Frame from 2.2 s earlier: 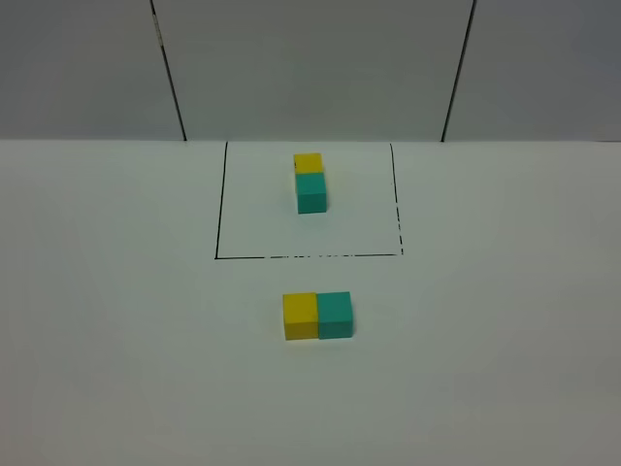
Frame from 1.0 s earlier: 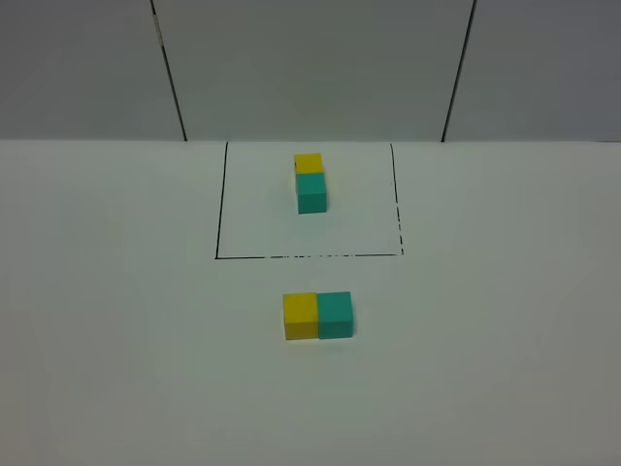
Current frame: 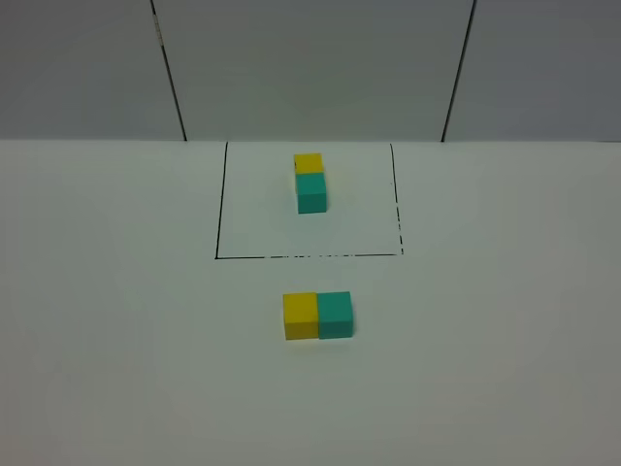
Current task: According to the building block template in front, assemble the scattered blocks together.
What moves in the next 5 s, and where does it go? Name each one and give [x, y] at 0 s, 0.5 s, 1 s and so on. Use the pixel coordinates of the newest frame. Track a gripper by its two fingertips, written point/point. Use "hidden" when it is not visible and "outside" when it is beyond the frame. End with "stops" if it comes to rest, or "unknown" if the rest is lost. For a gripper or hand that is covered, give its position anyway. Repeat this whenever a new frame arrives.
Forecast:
black robot gripper: outside outside outside outside outside outside [406, 346]/[435, 271] [375, 359]/[384, 276] [354, 366]/[348, 281] [346, 363]/[337, 281] [337, 362]/[327, 286]

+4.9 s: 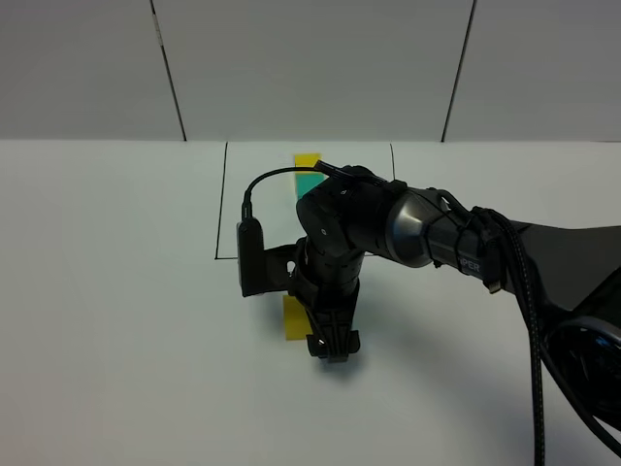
joined yellow and teal blocks: [318, 316] [318, 316] [318, 316] [324, 314] [335, 314] [326, 322] [327, 325] [322, 330] stops
black robot gripper: [338, 361]/[328, 284] [333, 365]/[325, 293] [324, 366]/[327, 295] [312, 350]/[340, 301] [313, 320]/[356, 318] [304, 328]/[346, 328] [307, 335]/[349, 332] [302, 341]/[344, 338] [289, 330]/[354, 322] [281, 306]/[379, 291] [454, 243]/[567, 230]

